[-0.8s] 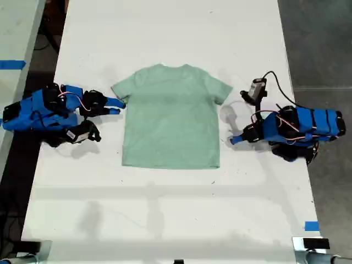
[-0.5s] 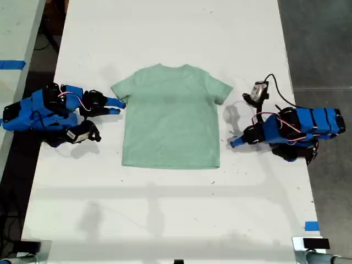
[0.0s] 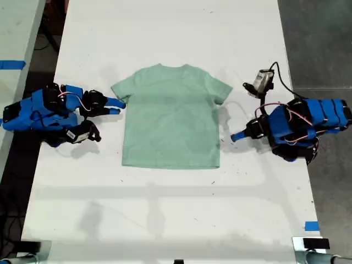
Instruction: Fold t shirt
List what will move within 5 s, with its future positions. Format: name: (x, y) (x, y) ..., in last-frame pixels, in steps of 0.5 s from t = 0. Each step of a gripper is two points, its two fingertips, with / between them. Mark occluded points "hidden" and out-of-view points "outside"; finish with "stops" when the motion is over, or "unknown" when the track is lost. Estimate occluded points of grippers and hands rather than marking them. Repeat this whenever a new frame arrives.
robot's left gripper: (121, 114)/(124, 112) (121, 114)/(124, 112) (121, 114)/(124, 112) (121, 114)/(124, 112) (121, 114)/(124, 112) (121, 114)/(124, 112) (121, 114)/(124, 112) (121, 114)/(124, 112) (121, 111)/(124, 109) (123, 122)/(126, 120) (120, 118)/(120, 118)
robot's right gripper: (233, 140)/(232, 140) (233, 93)/(226, 93) (235, 87)/(226, 87) (234, 86)/(233, 86) (205, 79)/(204, 80) (184, 103)/(182, 104) (197, 89)/(190, 90) (233, 106)/(232, 106) (235, 116)/(235, 116) stops

